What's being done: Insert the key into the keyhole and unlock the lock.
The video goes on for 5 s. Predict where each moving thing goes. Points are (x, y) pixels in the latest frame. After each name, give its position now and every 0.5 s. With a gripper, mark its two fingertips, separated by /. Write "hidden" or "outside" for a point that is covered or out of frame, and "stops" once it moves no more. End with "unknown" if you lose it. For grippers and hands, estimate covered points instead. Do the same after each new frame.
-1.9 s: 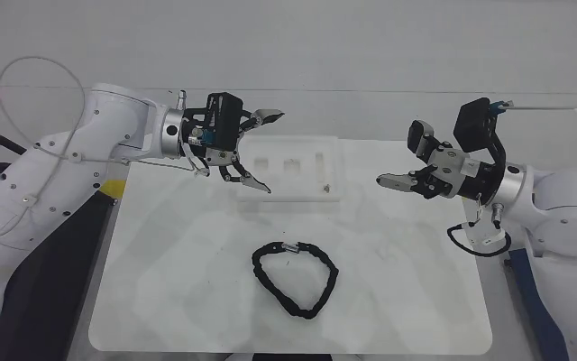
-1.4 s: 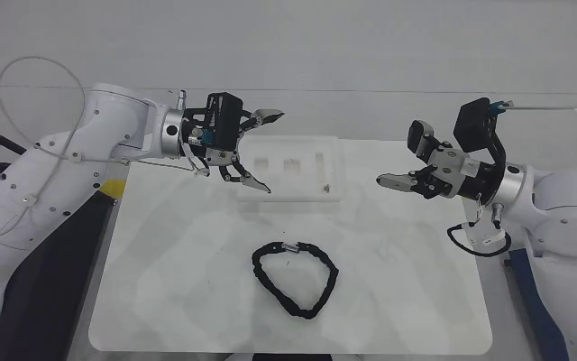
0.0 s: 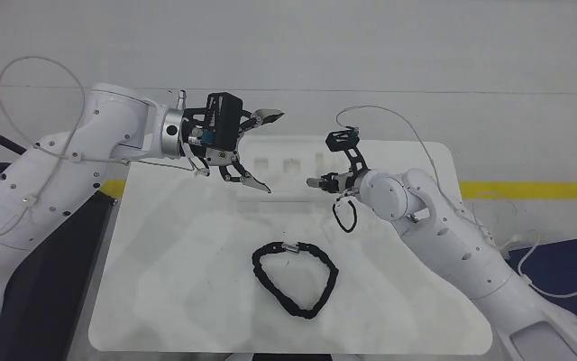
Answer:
small metal key: hidden hidden hidden hidden hidden hidden hidden hidden (320, 188) (334, 195) (336, 193)
robot's right gripper: (306, 183)/(350, 173) (301, 182)/(344, 182) (302, 185)/(345, 183) (302, 182)/(347, 182) (312, 185)/(334, 186) (315, 188)/(330, 188) (323, 189)/(328, 189) (324, 185)/(324, 185) (320, 187)/(320, 187) (336, 195)/(336, 195) (340, 194)/(341, 194)

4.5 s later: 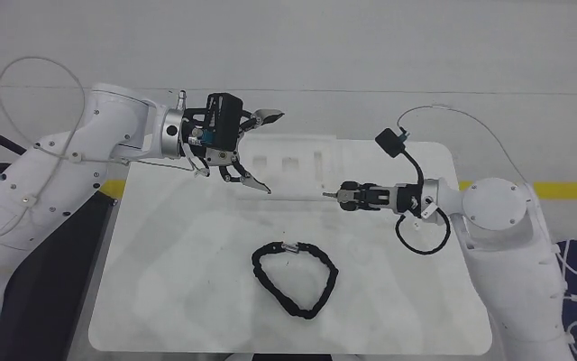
robot's left gripper: (282, 111)/(269, 193) (282, 111)/(269, 193) (282, 112)/(269, 194) (285, 179)/(277, 245) (292, 211)/(285, 269) (291, 222)/(286, 276) (289, 221)/(286, 274) (289, 220)/(287, 274) (288, 225)/(287, 268) (291, 233)/(291, 263) (294, 243)/(294, 244)

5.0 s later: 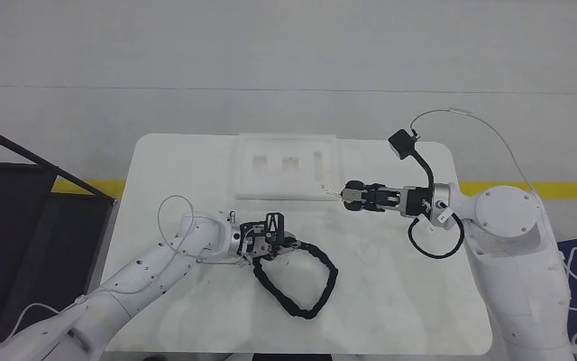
small metal key: (336, 193) (336, 194) (337, 215) (333, 218) (331, 219) (343, 213) (362, 214) (375, 218) stops
black sleeved chain lock: (296, 276) (297, 273) (301, 255) (306, 238) (309, 228) (317, 222) (330, 219) (339, 223) (343, 227) stops
robot's left gripper: (294, 243)/(294, 244) (302, 237)/(302, 238) (306, 230)/(306, 231) (314, 215)/(314, 217) (317, 207)/(317, 209) (322, 207)/(323, 209) (346, 203)/(346, 205) (353, 208)/(354, 210) (357, 213)/(357, 215) stops
robot's right gripper: (340, 194)/(341, 194) (340, 195)/(340, 195) (339, 215)/(339, 214) (333, 219)/(333, 219) (333, 219)/(333, 219) (343, 214)/(344, 214) (363, 213)/(364, 213) (379, 218)/(380, 218) stops

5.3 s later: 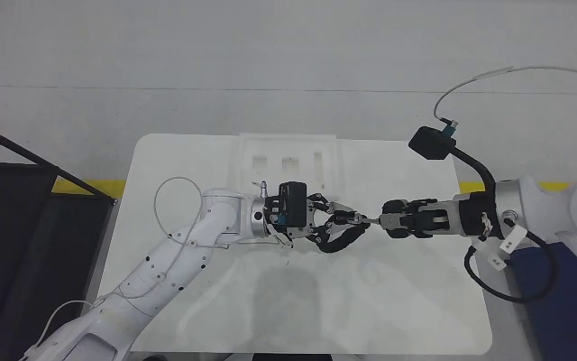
small metal key: (378, 221) (377, 220) (376, 222) (375, 222) (372, 222) (369, 220) (367, 211) (361, 196) (360, 188) stops
robot's left gripper: (356, 216)/(356, 219) (358, 218)/(358, 220) (359, 218)/(359, 220) (359, 219)/(359, 221) (359, 219)/(359, 221) (361, 221)/(361, 223) (356, 217)/(356, 219) (350, 205)/(350, 207) stops
robot's right gripper: (379, 221)/(379, 221) (378, 220)/(378, 220) (377, 222)/(378, 221) (377, 223)/(377, 223) (372, 221)/(373, 221) (367, 217)/(367, 217) (355, 206)/(386, 181) (365, 227)/(386, 179) (365, 235)/(384, 172) (370, 247)/(377, 162) (362, 259)/(361, 176)

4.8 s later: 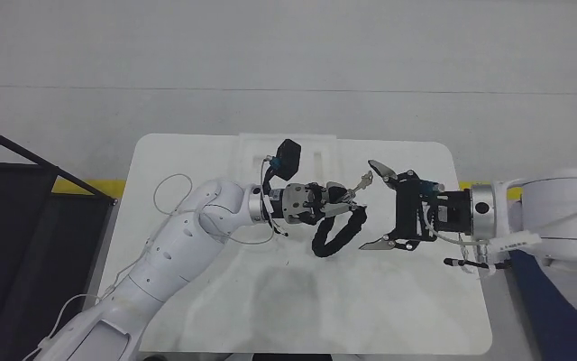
small metal key: (362, 184) (359, 186) (362, 195) (360, 199) (362, 202) (361, 200) (358, 201) (359, 195) (359, 193) (352, 191) (326, 208)
black sleeved chain lock: (339, 223) (339, 221) (336, 227) (333, 230) (333, 232) (335, 232) (335, 232) (337, 227) (338, 226) (336, 230) (326, 239)
robot's left gripper: (351, 201)/(351, 202) (351, 200)/(351, 202) (350, 208)/(351, 210) (347, 213)/(347, 214) (349, 215)/(349, 217) (350, 215)/(350, 217) (350, 215)/(350, 217) (348, 210)/(348, 211) (347, 208)/(347, 209) (348, 211)/(348, 213) (315, 218)/(315, 219)
robot's right gripper: (362, 253)/(366, 168) (363, 261)/(361, 179) (371, 240)/(373, 158) (363, 219)/(364, 174) (361, 207)/(361, 195) (356, 201)/(356, 200) (354, 199)/(354, 198) (370, 211)/(385, 165) (358, 245)/(377, 196) (354, 222)/(354, 221) (365, 238)/(366, 237)

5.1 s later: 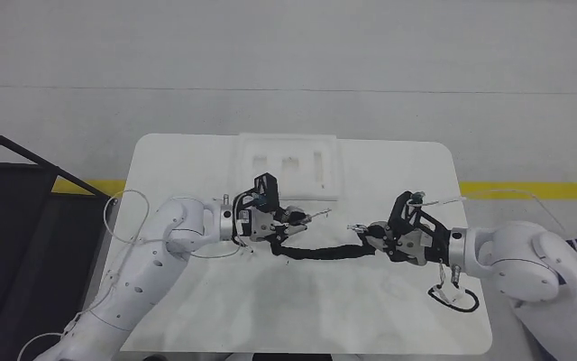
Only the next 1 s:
small metal key: (318, 214) (300, 232) (303, 225)
black sleeved chain lock: (324, 242) (315, 251) (312, 252)
robot's left gripper: (306, 222)/(306, 223) (286, 236)/(286, 237) (287, 214)/(294, 257)
robot's right gripper: (365, 237)/(366, 236) (352, 246)/(352, 245) (332, 260)/(343, 239)

